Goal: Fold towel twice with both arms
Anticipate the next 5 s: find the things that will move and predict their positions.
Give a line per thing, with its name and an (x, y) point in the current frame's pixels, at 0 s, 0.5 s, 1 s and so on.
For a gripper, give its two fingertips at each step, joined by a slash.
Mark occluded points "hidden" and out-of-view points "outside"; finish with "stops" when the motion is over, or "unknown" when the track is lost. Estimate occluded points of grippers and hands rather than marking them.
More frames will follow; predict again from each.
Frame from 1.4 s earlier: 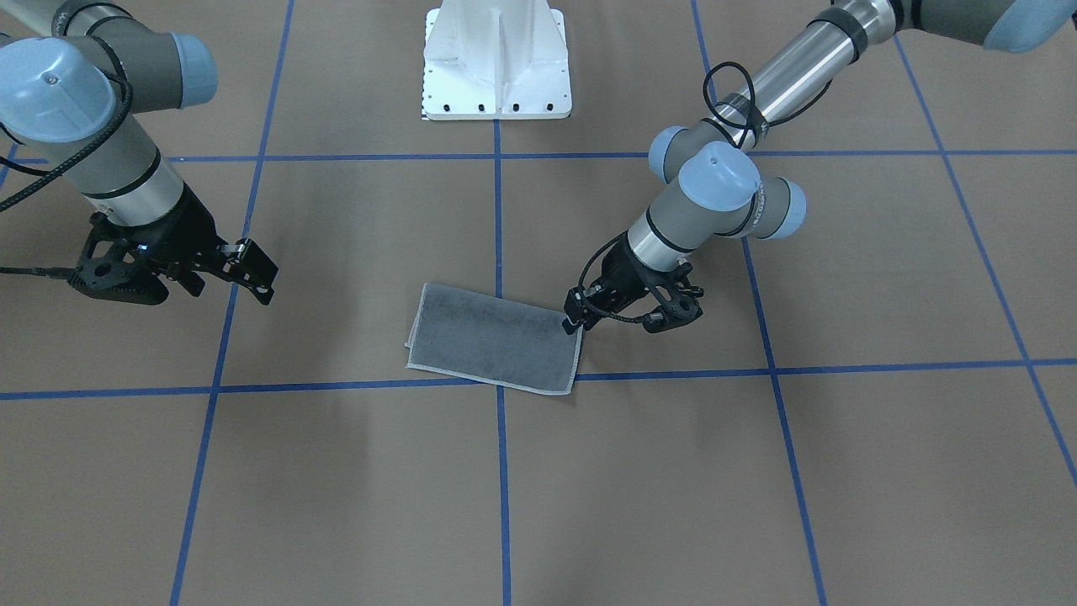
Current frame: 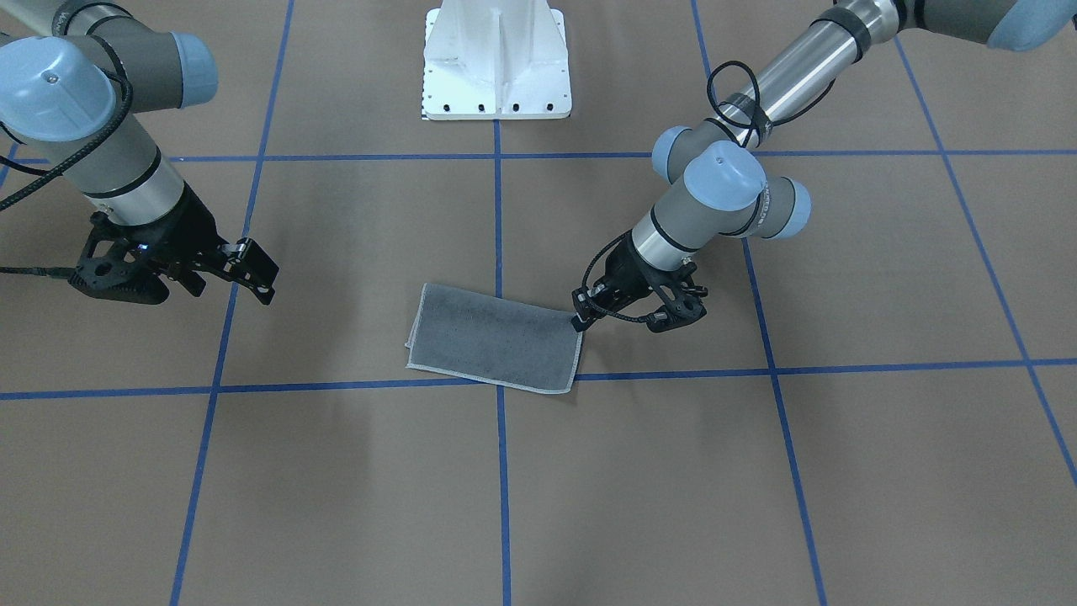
gray and pink towel: (495, 338) (530, 327) (565, 316) (585, 308) (597, 301) (575, 303) (552, 305) (538, 306) stops
robot's left gripper: (577, 329)/(576, 329) (595, 321)/(594, 321) (639, 297)/(637, 297) (675, 281)/(674, 281) (648, 278)/(647, 277) (586, 274)/(585, 274) (540, 270)/(538, 270) (515, 270)/(513, 269) (510, 283)/(505, 282) (524, 280)/(478, 275) (590, 277)/(533, 270)

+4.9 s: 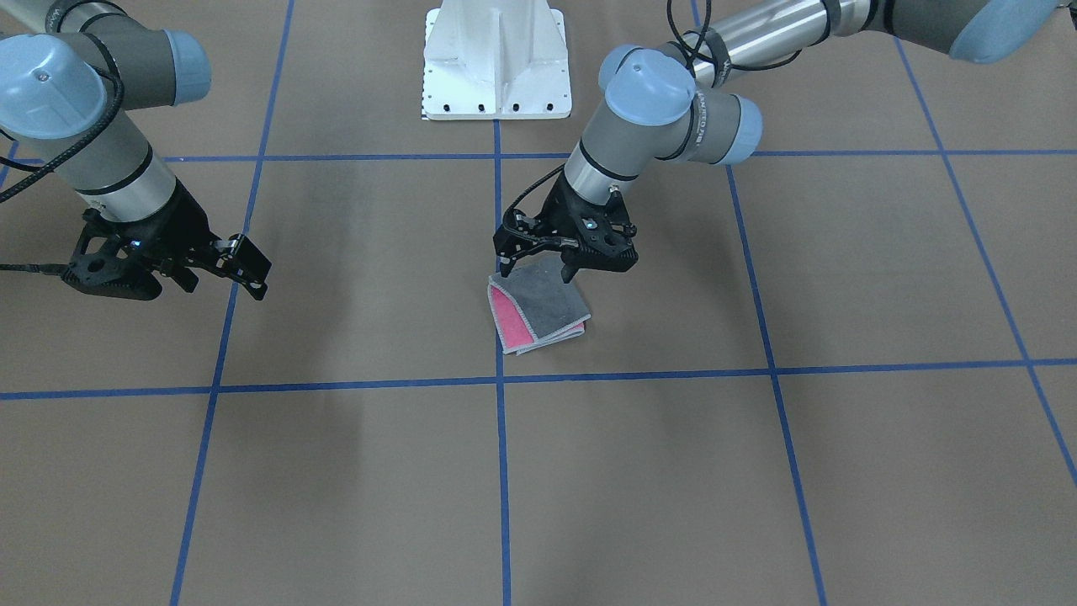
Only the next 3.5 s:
robot's left gripper: (557, 281)/(501, 274) (689, 256)/(630, 246) (851, 239)/(790, 223) (995, 226)/(927, 211) outside/(1044, 192) outside/(1075, 181) outside outside
robot's right gripper: (262, 293)/(199, 285) (191, 293)/(123, 289) (15, 264)/outside outside outside outside outside outside

